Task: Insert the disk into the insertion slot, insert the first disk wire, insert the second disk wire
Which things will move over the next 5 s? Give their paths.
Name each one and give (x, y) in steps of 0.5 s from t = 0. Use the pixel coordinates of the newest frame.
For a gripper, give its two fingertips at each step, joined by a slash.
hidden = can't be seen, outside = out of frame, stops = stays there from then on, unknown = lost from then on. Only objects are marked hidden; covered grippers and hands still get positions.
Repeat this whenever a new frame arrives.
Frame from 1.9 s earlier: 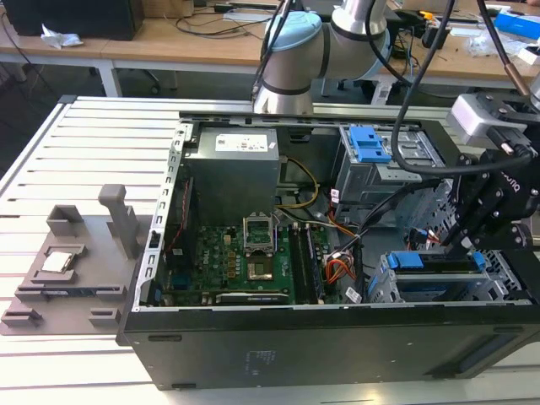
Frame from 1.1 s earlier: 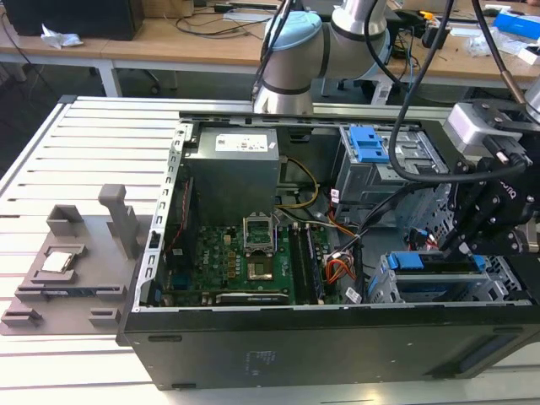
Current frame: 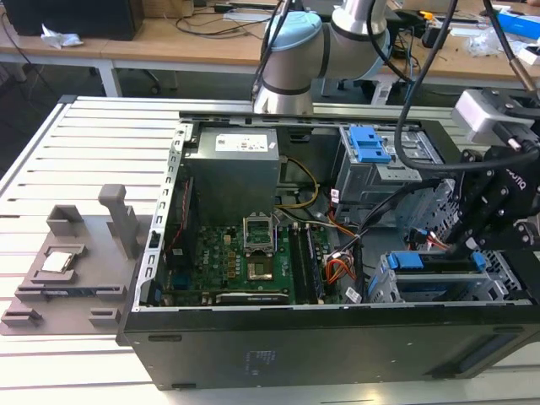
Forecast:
gripper: (457, 237)/(463, 248) (462, 236)/(462, 236) (463, 234)/(463, 235) (463, 234)/(464, 234) (463, 234)/(464, 234) (461, 234)/(461, 234) (451, 234)/(451, 235) (439, 228)/(440, 229) (439, 228)/(439, 229) (435, 222)/(443, 236) (429, 219)/(436, 233)

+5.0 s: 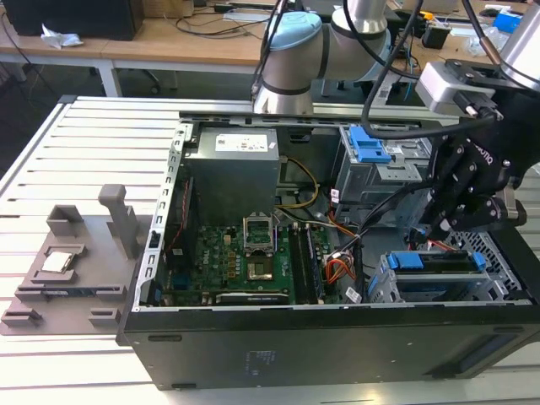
blue SATA data cable: (417, 236) (416, 236) (415, 236) (414, 236) (414, 238) (414, 239) (414, 240) (417, 241) (424, 242) (430, 244) (433, 246)
gripper: (429, 219)/(436, 233) (426, 220)/(433, 234) (425, 222)/(431, 236) (422, 221)/(428, 235) (421, 227)/(427, 240) (424, 233)/(431, 246) (427, 238)/(428, 241) (427, 238)/(428, 241) (434, 238)/(435, 241) (443, 237)/(444, 240) (445, 240)/(447, 243)

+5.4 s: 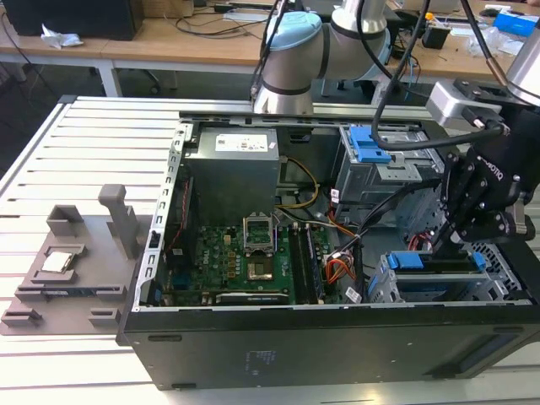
gripper: (446, 243)/(448, 246) (445, 245)/(447, 248) (447, 246)/(448, 249) (449, 246)/(451, 249) (449, 245)/(451, 248) (453, 244)/(455, 247) (448, 243)/(449, 246) (447, 242)/(450, 247) (438, 238)/(444, 250) (431, 239)/(437, 251) (431, 241)/(437, 253)

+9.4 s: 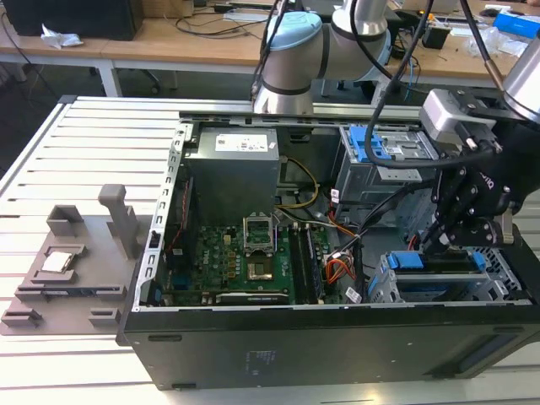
gripper: (435, 241)/(437, 245) (438, 243)/(440, 246) (442, 242)/(444, 246) (444, 243)/(446, 247) (446, 244)/(448, 248) (446, 247)/(447, 251) (445, 248)/(447, 252) (445, 245)/(448, 254) (451, 235)/(455, 245) (446, 239)/(446, 240) (443, 241)/(443, 242)

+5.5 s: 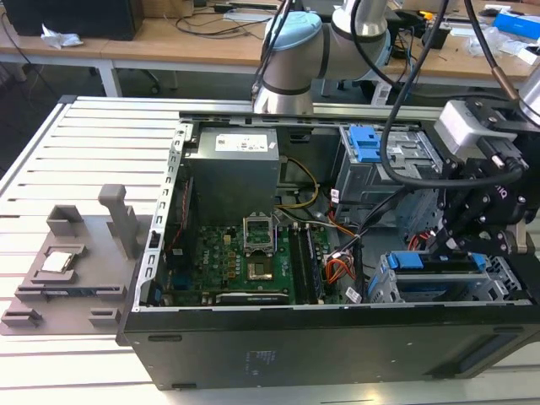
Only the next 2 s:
gripper: (441, 247)/(441, 247) (441, 248)/(441, 248) (449, 236)/(449, 237) (457, 225)/(457, 225) (457, 224)/(457, 225)

